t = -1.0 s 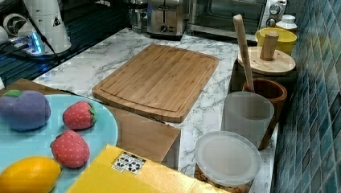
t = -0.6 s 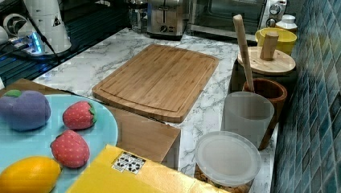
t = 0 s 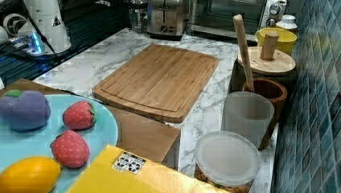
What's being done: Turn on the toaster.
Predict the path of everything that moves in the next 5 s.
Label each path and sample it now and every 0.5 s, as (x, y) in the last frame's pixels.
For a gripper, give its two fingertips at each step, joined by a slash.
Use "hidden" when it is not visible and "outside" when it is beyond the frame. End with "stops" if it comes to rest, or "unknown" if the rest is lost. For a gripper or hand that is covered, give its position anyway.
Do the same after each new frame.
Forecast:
black toaster lever: (164, 8) (164, 8) (164, 8) (164, 8) (164, 8) (164, 8) (164, 8) (164, 9) (164, 9) (163, 14) (163, 19)
robot gripper: outside outside outside outside outside outside outside outside (161, 7)/(164, 7) (161, 12)/(164, 12) (161, 17)/(164, 17)

